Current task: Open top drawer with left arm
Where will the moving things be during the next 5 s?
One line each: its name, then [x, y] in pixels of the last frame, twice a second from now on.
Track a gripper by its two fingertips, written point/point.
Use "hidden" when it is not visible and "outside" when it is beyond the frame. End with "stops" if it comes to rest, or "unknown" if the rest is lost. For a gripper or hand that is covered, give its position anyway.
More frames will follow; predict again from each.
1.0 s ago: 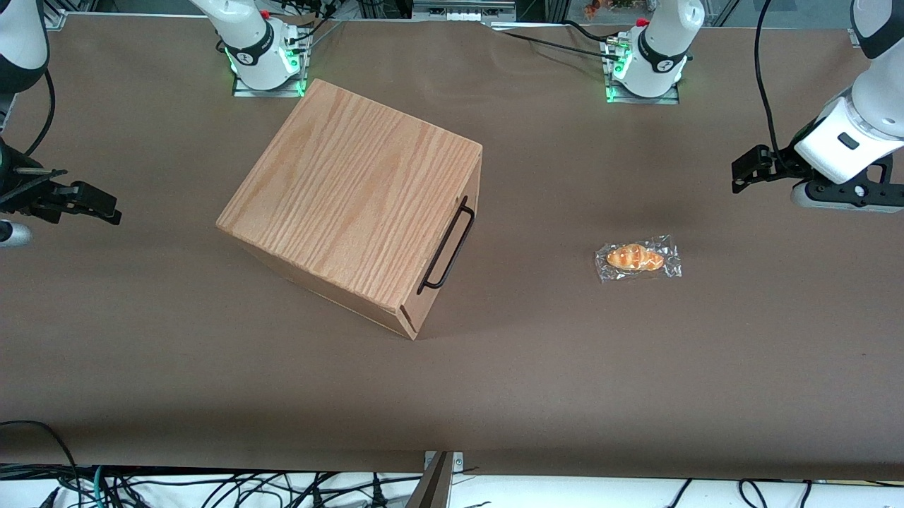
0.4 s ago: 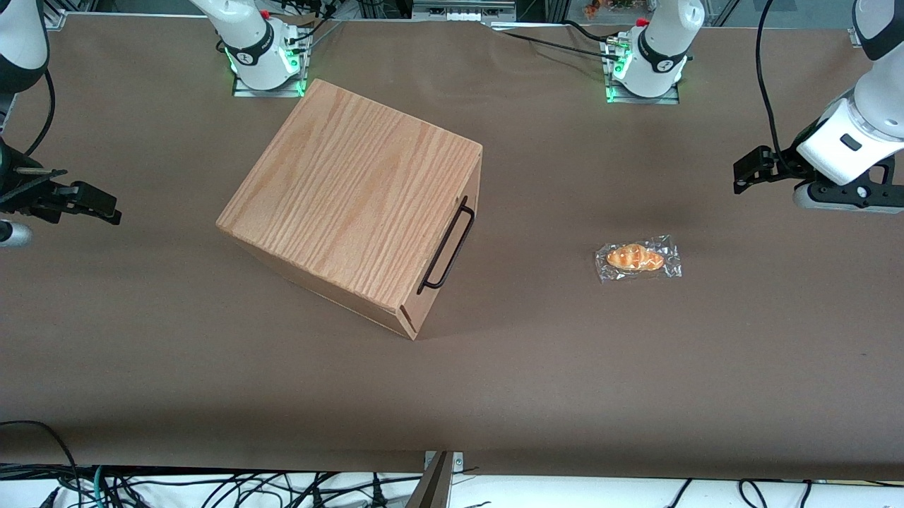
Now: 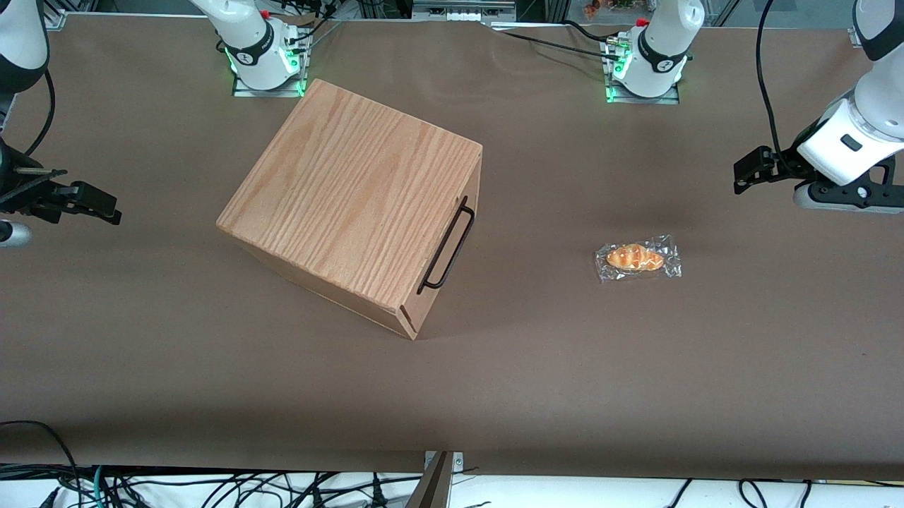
gripper: [738, 189]/[794, 192] [738, 189]/[794, 192] [738, 189]/[794, 192] [738, 189]/[794, 192] [729, 185]/[784, 189] [662, 186]/[711, 197] [560, 205]/[605, 225] [484, 229]/[525, 253] [462, 242]/[501, 266] [453, 240]/[491, 265] [452, 249]/[490, 273]

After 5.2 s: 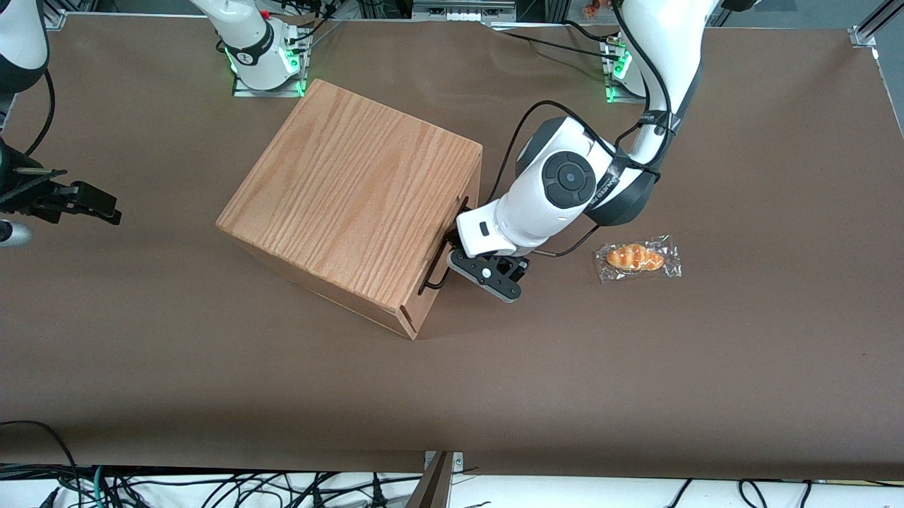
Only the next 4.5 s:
wooden top drawer with black handle: [381, 214] [418, 229] [440, 239] stops
gripper: [453, 251]/[492, 275] [485, 275]/[525, 296] [508, 287]/[549, 305] [510, 286]/[551, 304] [512, 284]/[553, 302] [513, 283]/[554, 301] [544, 277]/[587, 295] [649, 254]/[700, 267] [719, 237]/[773, 245] [740, 224]/[797, 230]

